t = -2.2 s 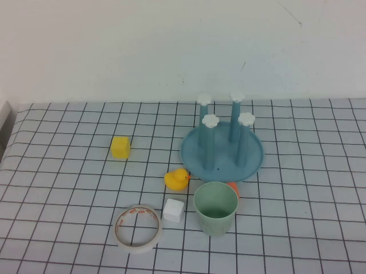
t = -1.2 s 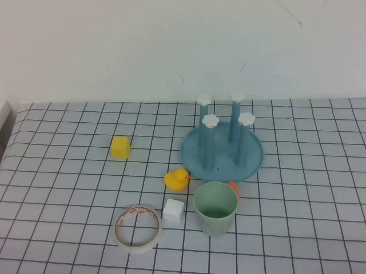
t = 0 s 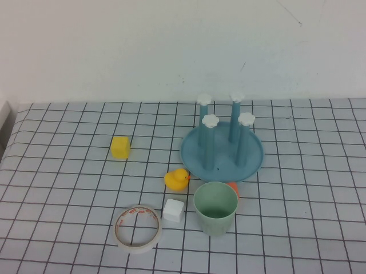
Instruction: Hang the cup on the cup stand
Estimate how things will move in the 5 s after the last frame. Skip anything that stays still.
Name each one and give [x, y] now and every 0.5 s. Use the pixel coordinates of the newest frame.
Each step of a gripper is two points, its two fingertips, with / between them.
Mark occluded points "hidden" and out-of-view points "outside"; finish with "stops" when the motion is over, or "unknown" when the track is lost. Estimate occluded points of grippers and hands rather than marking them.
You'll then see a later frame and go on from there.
light green cup: [216, 208] [216, 208] [216, 208] [216, 208] [216, 208] [216, 208] [216, 208] [215, 209] [210, 205] [195, 181] [177, 154]
robot's left gripper: outside outside outside [39, 226]/[39, 226] [64, 160]/[64, 160] [146, 169]/[146, 170] [187, 182]/[206, 196] [194, 189]/[213, 200] [201, 197]/[202, 198] [181, 165]/[181, 166] [159, 146]/[160, 146]

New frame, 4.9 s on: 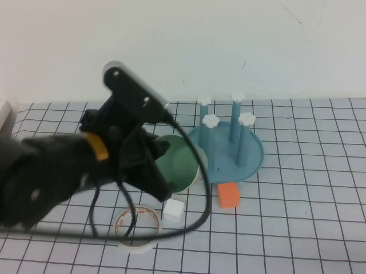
light green cup: [179, 163] [170, 119] [180, 100] [178, 100] [176, 100] [174, 99] [183, 105] [185, 101] [201, 78] [240, 44] [238, 46]
robot's left gripper: [163, 145]/[164, 145] [148, 106]/[149, 106] [151, 90]/[152, 90] [153, 92]/[153, 92] [152, 91]/[153, 91] [150, 90]/[151, 90] [159, 92]/[160, 92] [157, 91]/[159, 91] [151, 92]/[176, 104] [99, 125]/[104, 126] [92, 181]/[93, 181]
robot's right gripper: outside outside outside [273, 117]/[272, 153] [196, 72]/[205, 107] [176, 63]/[189, 97] [177, 65]/[189, 95] [176, 65]/[188, 96] [197, 33]/[208, 59] [228, 15]/[246, 12] [222, 54]/[243, 35]

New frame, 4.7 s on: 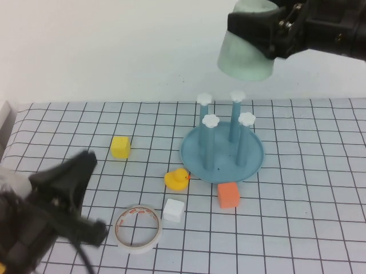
light green cup: [248, 39] [231, 51] [215, 69] [204, 97] [201, 113] [202, 113] [202, 114] [202, 114] stops
robot's left gripper: [92, 156]/[92, 156] [93, 183]/[93, 183] [98, 196]/[98, 196] [99, 198]/[99, 198] [99, 199]/[99, 199] [74, 261]/[74, 261] outside stops
robot's right gripper: [230, 22]/[253, 4] [215, 53]/[234, 35] [194, 61]/[211, 43] [188, 87]/[203, 68] [187, 76]/[205, 62] [236, 19]/[237, 19] [322, 6]/[323, 5] outside outside outside outside

